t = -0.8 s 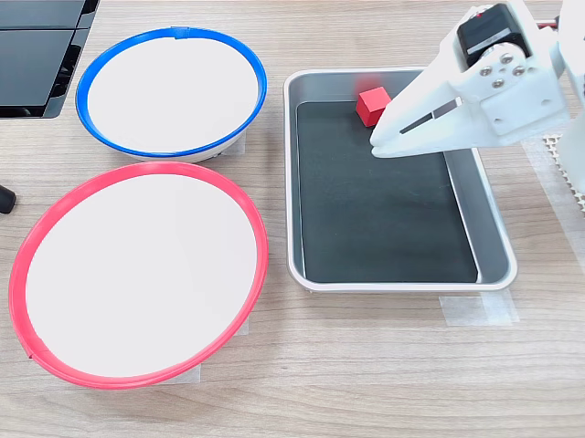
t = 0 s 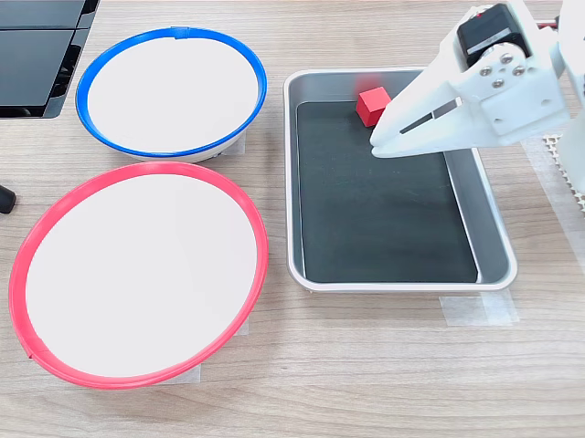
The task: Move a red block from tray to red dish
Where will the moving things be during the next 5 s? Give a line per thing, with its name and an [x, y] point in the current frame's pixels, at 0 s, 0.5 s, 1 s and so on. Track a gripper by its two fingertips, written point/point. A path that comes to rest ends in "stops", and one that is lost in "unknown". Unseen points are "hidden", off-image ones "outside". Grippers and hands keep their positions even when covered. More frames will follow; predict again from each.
red block: [375, 107] [375, 107] [375, 107] [375, 107] [375, 107] [366, 99] [165, 229] [133, 290] stops
white robot gripper: [371, 141]/[373, 152] [373, 119]/[380, 124] [376, 96]/[387, 96] [375, 83]/[393, 76] [364, 108]/[392, 93] [347, 108]/[382, 89] [144, 237]/[189, 215] [80, 166]/[131, 173] [240, 153]/[264, 162] [368, 142]/[371, 153] [371, 141]/[373, 151]

